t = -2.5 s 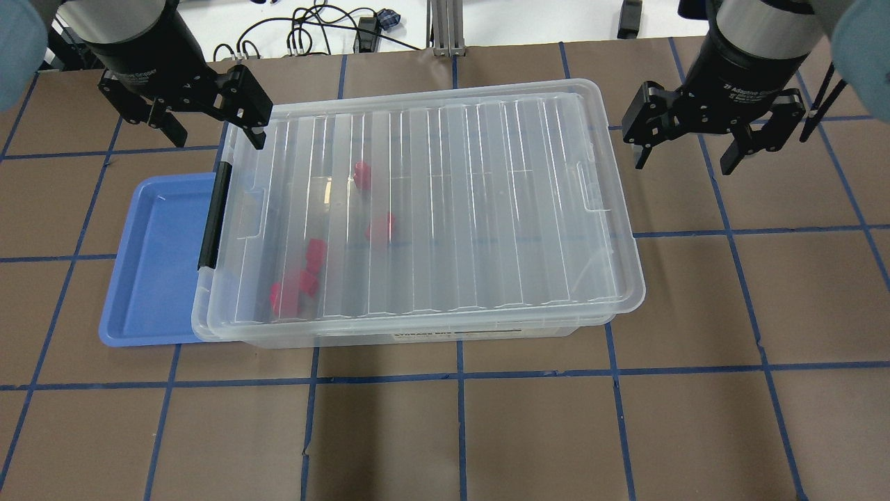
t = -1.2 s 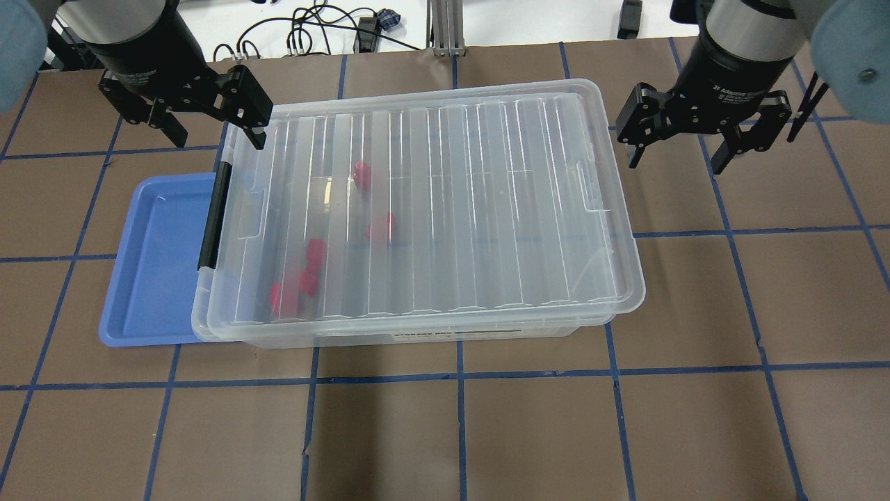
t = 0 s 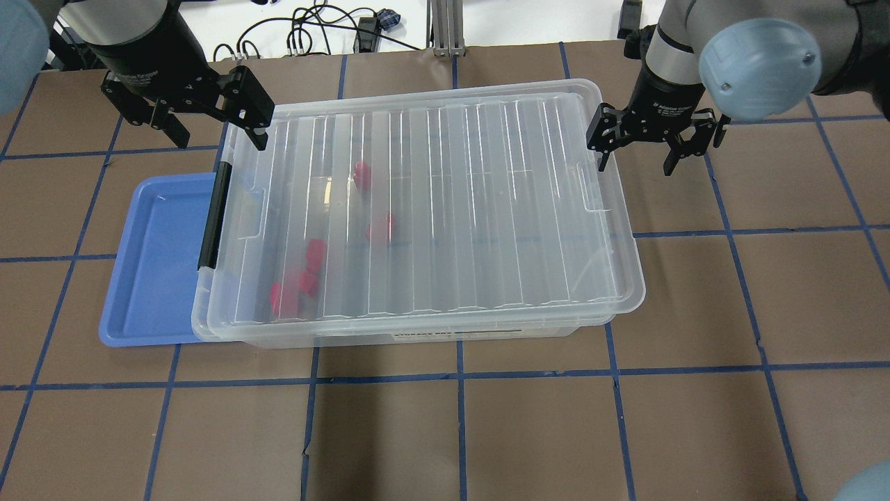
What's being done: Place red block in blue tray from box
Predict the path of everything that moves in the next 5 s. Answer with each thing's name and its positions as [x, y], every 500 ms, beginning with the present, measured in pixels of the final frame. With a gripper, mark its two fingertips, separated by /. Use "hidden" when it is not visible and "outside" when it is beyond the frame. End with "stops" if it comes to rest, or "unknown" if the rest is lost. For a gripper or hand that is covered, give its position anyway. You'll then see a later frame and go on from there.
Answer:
clear plastic box lid: [421, 209] [421, 209] [430, 208] [449, 207] [474, 205] [495, 204] [515, 203] [537, 202] [559, 202] stops
robot's right gripper: [603, 167]/[663, 171] [601, 172]/[661, 176] [610, 168]/[669, 171] [626, 158]/[685, 162] [654, 151]/[713, 153] [678, 151]/[738, 147] [702, 152]/[761, 145] [731, 154]/[790, 145] [744, 155]/[802, 146] stops

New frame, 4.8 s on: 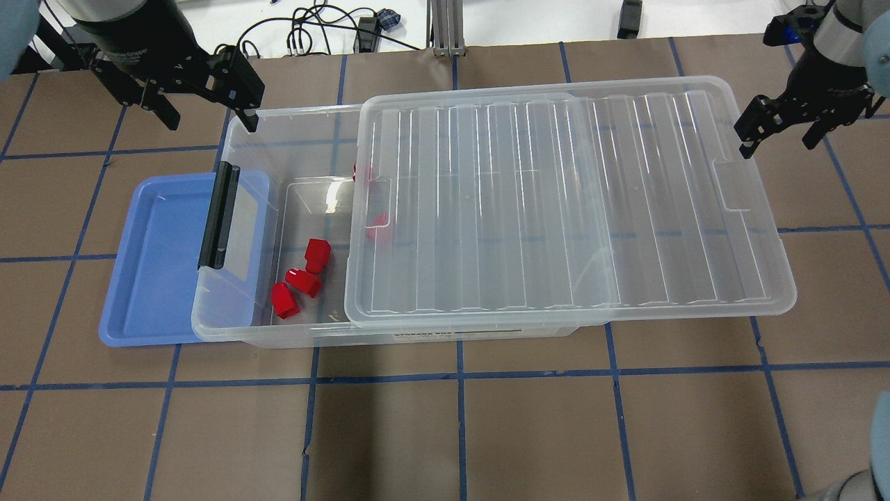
red block: [317, 255] [317, 255] [317, 255] [317, 255] [317, 255] [317, 255] [317, 255] [315, 256] [306, 246] [294, 229] [276, 211]
robot's left gripper: [181, 127]/[252, 128] [220, 171]/[282, 171] [255, 207]/[309, 208] [268, 212]/[319, 213] [276, 237]/[326, 238] [284, 243]/[332, 244] [291, 246]/[336, 247] [300, 260]/[334, 261] [307, 248]/[325, 249] [298, 232]/[316, 233] [276, 208]/[296, 209]
robot's right gripper: [746, 153]/[805, 144] [748, 150]/[807, 141] [758, 139]/[825, 134] [762, 134]/[834, 129] [758, 141]/[830, 136] [755, 154]/[826, 150] stops

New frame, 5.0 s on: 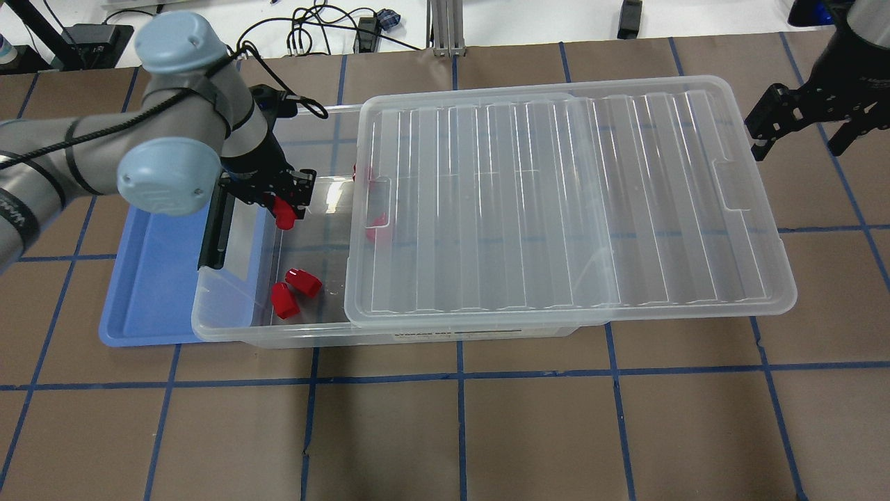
clear plastic box lid: [562, 200] [562, 200] [562, 200] [562, 200] [562, 200] [560, 200] [546, 202] [509, 205] [474, 206] [441, 208] [423, 209]
red block: [284, 213] [196, 195] [178, 220] [167, 250] [179, 253] stops
robot's left gripper: [279, 212]/[299, 212] [196, 193]/[218, 193] [148, 223]/[167, 224] [168, 251]/[185, 251] [161, 244]/[188, 245] [127, 209]/[174, 212] [168, 161]/[233, 168] [189, 144]/[260, 149] [173, 150]/[243, 150] [170, 180]/[241, 178] [173, 174]/[243, 173]
robot's right gripper: [758, 155]/[830, 150] [758, 155]/[829, 150] [781, 148]/[853, 144] [778, 152]/[846, 148] [768, 158]/[834, 155] [758, 170]/[822, 167] [747, 168]/[810, 165] [709, 165]/[771, 163] [672, 166]/[733, 165] [639, 168]/[700, 168] [626, 170]/[687, 170]

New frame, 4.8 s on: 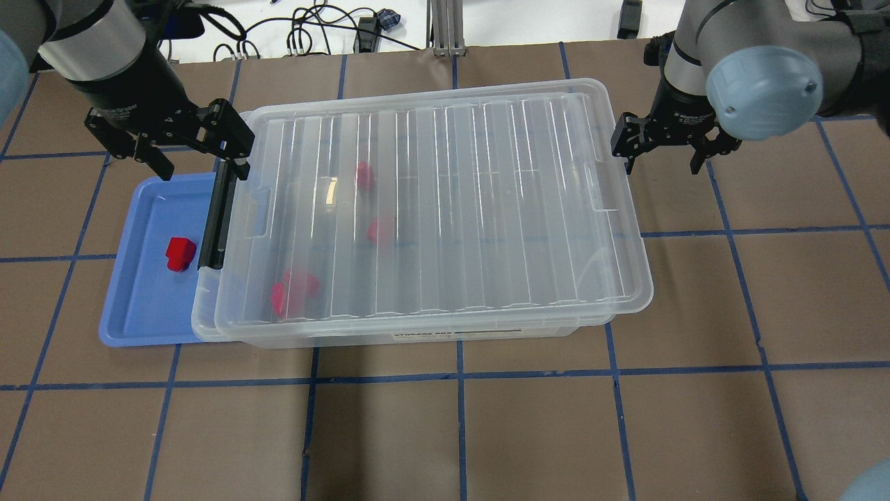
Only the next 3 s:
robot's left gripper: [174, 175]/[244, 174] [173, 170]/[243, 169] [172, 167]/[242, 166] [171, 166]/[242, 165] [173, 154]/[244, 153] [187, 145]/[258, 147] [186, 145]/[257, 147]
robot's right gripper: [630, 169]/[691, 169] [618, 170]/[678, 172] [624, 153]/[685, 155] [641, 138]/[712, 140] [633, 164]/[711, 164] [633, 178]/[712, 176] [635, 179]/[714, 178]

